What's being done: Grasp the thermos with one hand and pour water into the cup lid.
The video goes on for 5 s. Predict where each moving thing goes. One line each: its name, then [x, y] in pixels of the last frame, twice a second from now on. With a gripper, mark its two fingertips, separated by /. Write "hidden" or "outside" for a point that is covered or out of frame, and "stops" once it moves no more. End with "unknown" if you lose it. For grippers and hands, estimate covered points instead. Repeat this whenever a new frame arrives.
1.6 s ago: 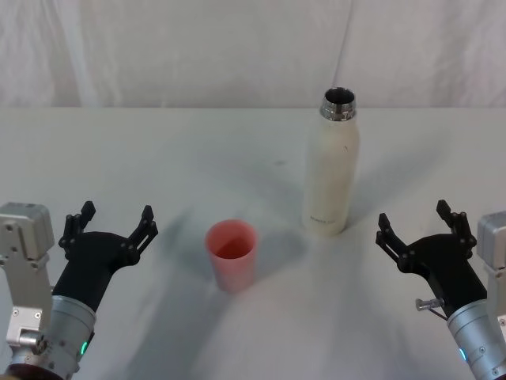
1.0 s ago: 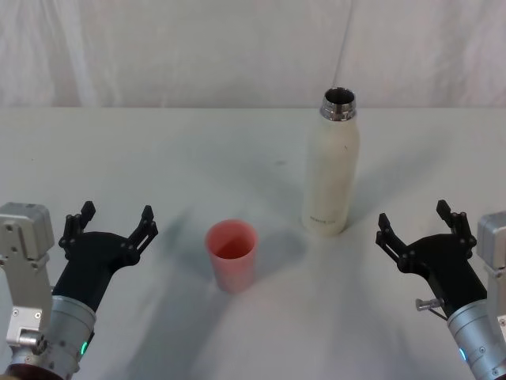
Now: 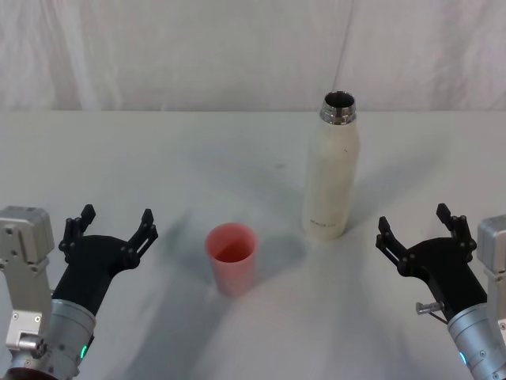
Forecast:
cream thermos bottle: [331, 166] [331, 166] [331, 166] [331, 166] [331, 166] [331, 166] [330, 168] [330, 169] [329, 168] [333, 163] [340, 153]
robot's right gripper: [381, 213]/[437, 202] [376, 211]/[431, 200] [352, 199]/[404, 185] [336, 189]/[386, 175] [321, 178]/[370, 162] [311, 171]/[360, 155] [305, 167]/[353, 153] [302, 164]/[349, 151] [300, 162]/[345, 150] [303, 161]/[348, 149] [311, 147]/[358, 135]

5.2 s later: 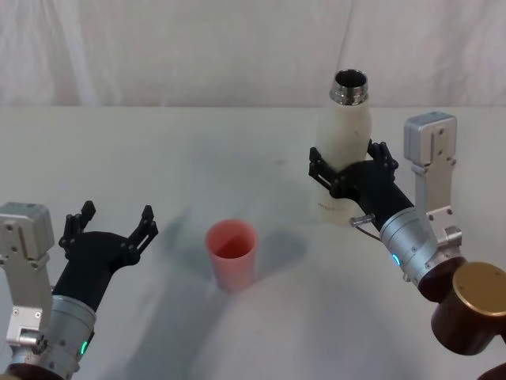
cream thermos bottle: [342, 150] [342, 150] [341, 151] [341, 153] [341, 154] [339, 154] [331, 154] [326, 156] [325, 163] [325, 170] [325, 183]
robot's right gripper: [311, 147]/[358, 135] [311, 147]/[358, 135] [311, 147]/[358, 135] [311, 147]/[358, 135] [311, 147]/[358, 135] [312, 148]/[358, 134] [300, 162]/[345, 132] [297, 172]/[335, 133] [293, 183]/[322, 139] [298, 192]/[320, 147] [299, 204]/[315, 158]

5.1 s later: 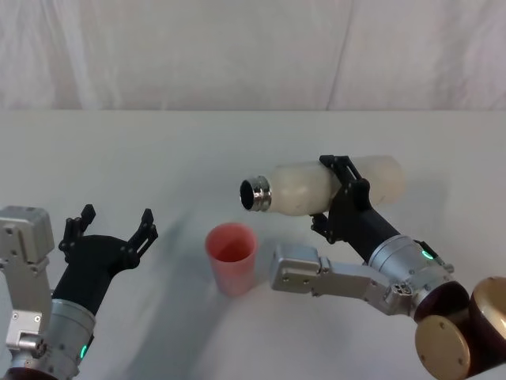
cream thermos bottle: [325, 185] [323, 191] [322, 195] [322, 190] [323, 186] [324, 183] [324, 182] [324, 184] [325, 183] [326, 176] [326, 174]
robot's right gripper: [299, 206]/[314, 160] [297, 213]/[309, 168] [298, 217]/[307, 173] [298, 216]/[304, 172] [299, 213]/[304, 169] [300, 211]/[306, 166] [301, 209]/[307, 164] [301, 209]/[307, 164] [301, 208]/[306, 163] [302, 201]/[309, 155] [300, 199]/[313, 153]

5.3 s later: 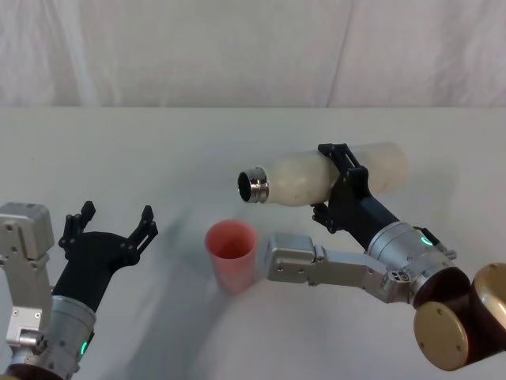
cream thermos bottle: [326, 175] [324, 172] [326, 166] [332, 166] [340, 169] [348, 170] [352, 168] [351, 167] [345, 164] [344, 167] [343, 170]
robot's right gripper: [300, 199]/[313, 153] [297, 194]/[317, 147] [299, 181]/[333, 137] [300, 177]/[341, 140] [312, 171]/[355, 145] [321, 169]/[363, 149] [323, 168]/[365, 150] [323, 168]/[365, 150] [316, 164]/[358, 146] stops

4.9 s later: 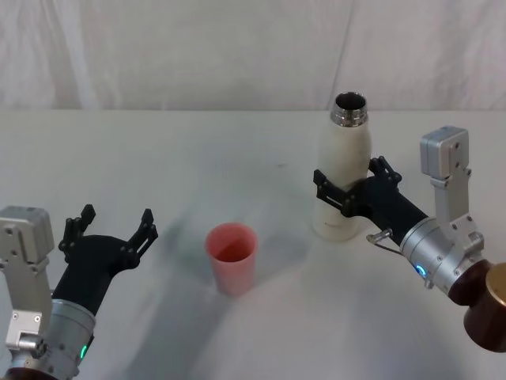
robot's right gripper: [315, 167]/[356, 149] [316, 167]/[357, 150] [316, 167]/[357, 150] [312, 168]/[354, 148] [314, 170]/[357, 152] [330, 171]/[374, 154] [355, 179]/[404, 164] [365, 191]/[417, 176] [367, 199]/[419, 184] [364, 214]/[416, 200] [364, 217]/[415, 204]

